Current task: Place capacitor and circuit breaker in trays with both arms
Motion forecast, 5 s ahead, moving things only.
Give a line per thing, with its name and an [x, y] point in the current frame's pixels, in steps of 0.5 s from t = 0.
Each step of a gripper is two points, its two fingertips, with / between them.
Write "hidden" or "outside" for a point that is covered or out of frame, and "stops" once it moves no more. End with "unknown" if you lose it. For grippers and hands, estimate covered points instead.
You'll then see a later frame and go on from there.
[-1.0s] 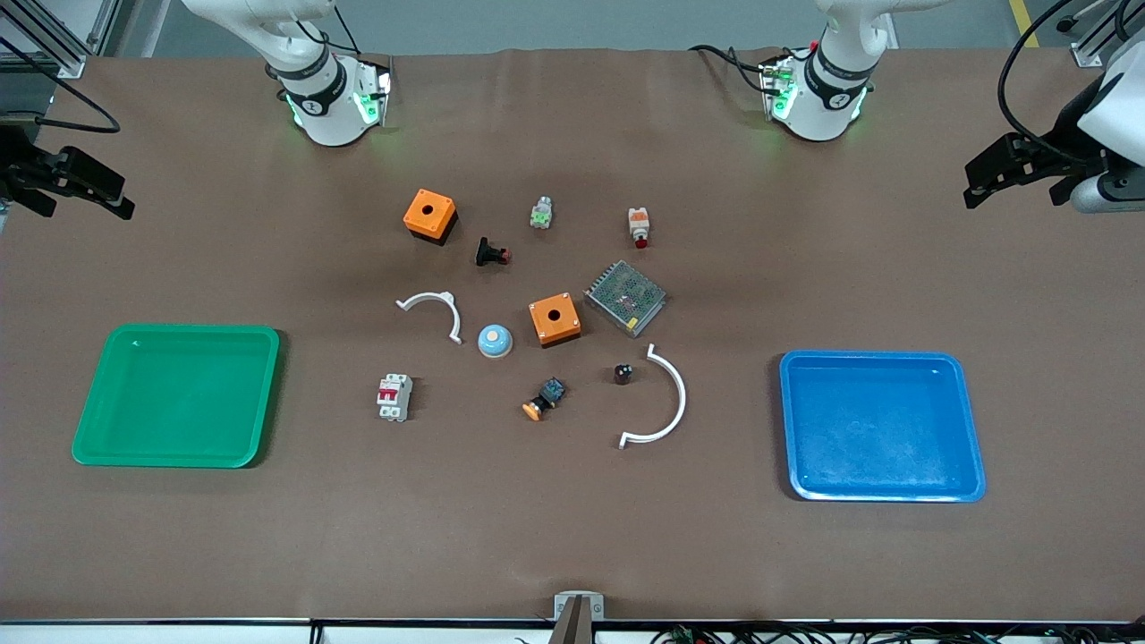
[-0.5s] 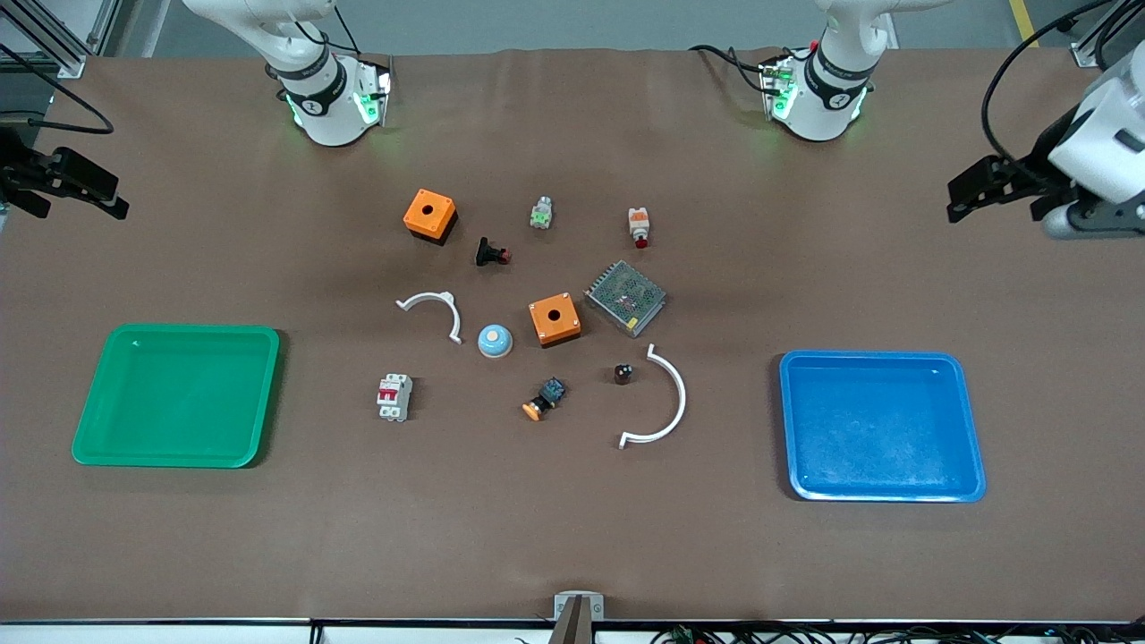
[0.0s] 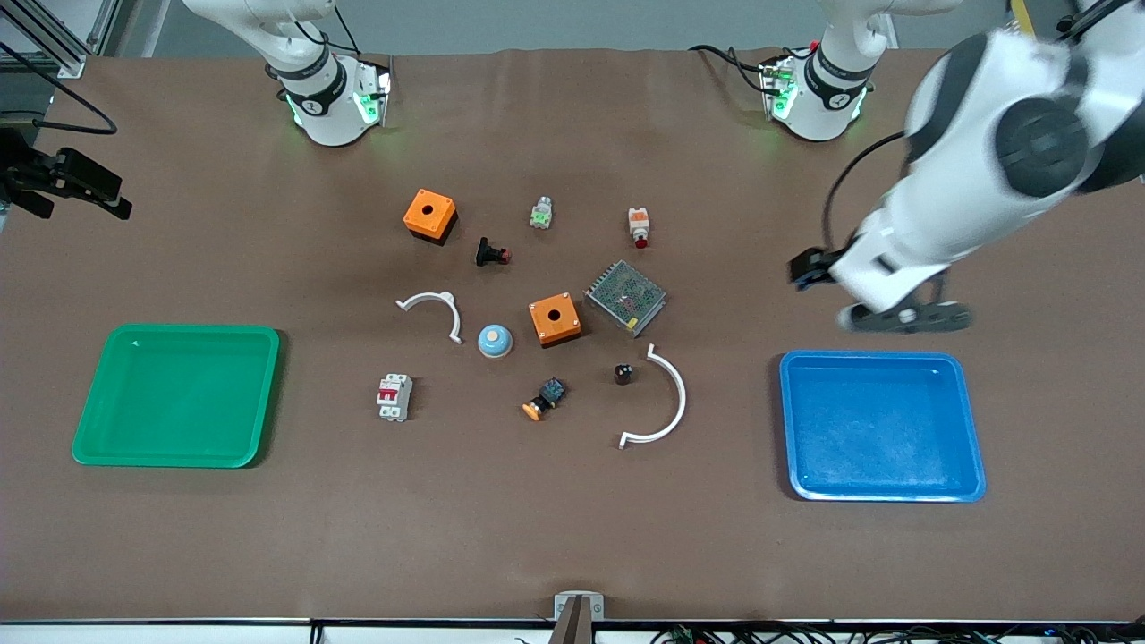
small black capacitor: [623, 374] [623, 374] hidden hidden hidden hidden hidden hidden [845, 431] [839, 427] [839, 422]
white and red circuit breaker: [394, 397] [394, 397] [394, 397] [394, 397] [394, 397] [394, 397] [394, 397] [394, 397] [390, 398] [356, 405] [219, 409]
robot's left gripper: [798, 286]/[864, 285] [669, 340]/[723, 333] [613, 366]/[655, 358] [607, 373]/[637, 368] [608, 372]/[630, 368] [617, 383]/[635, 380] [706, 404]/[726, 400] [821, 417]/[839, 408] [845, 426]/[860, 416] [828, 428]/[850, 414] [842, 423]/[889, 402]
robot's right gripper: [54, 212]/[127, 213] [48, 208]/[122, 209] [69, 238]/[139, 239] [118, 284]/[180, 286] [246, 339]/[302, 343] [326, 372]/[376, 378] [344, 394]/[391, 400] [362, 396]/[407, 402] [376, 398]/[402, 402] [359, 403]/[378, 407] [203, 411]/[224, 412]

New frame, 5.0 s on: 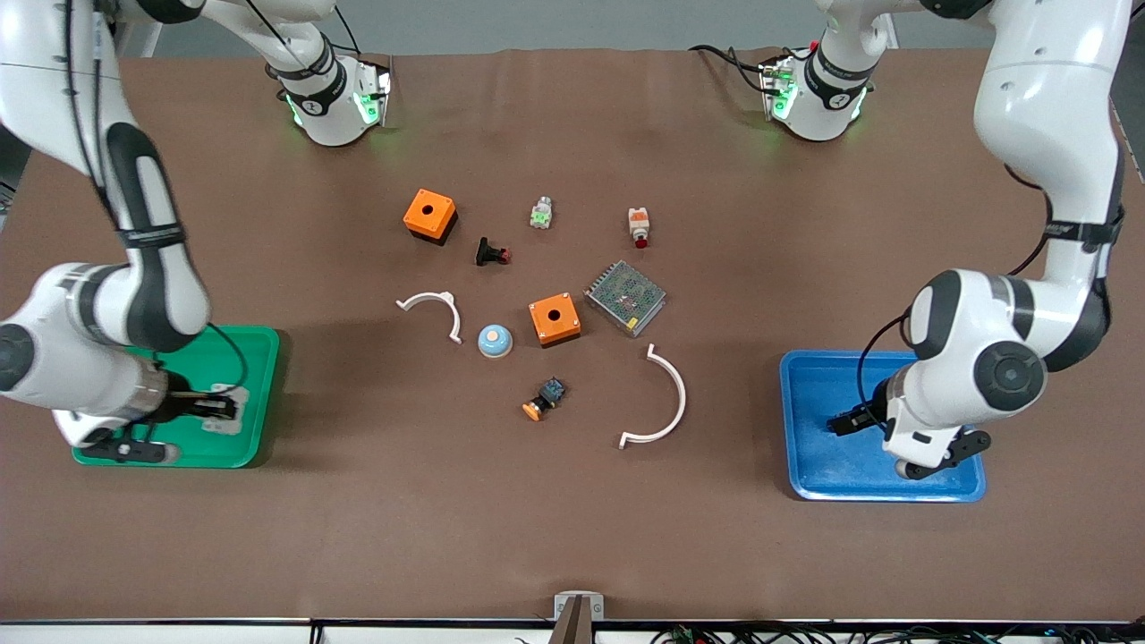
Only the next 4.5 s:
white and red circuit breaker: [224, 410] [166, 396] [183, 390] stops
robot's left gripper: [839, 424]/[885, 402] [902, 400]/[962, 386] [979, 317]/[1056, 310] [989, 259]/[1071, 255] [978, 239]/[1061, 237] [961, 229]/[1039, 228] [951, 213]/[1027, 209] stops
robot's right gripper: [213, 412]/[234, 414] [151, 398]/[172, 398] [172, 394]/[191, 394] [137, 402]/[185, 400] [123, 366]/[178, 367] [133, 305]/[197, 306] [116, 295]/[181, 296] [93, 290]/[160, 290] [79, 258]/[149, 257] [73, 233]/[144, 232]

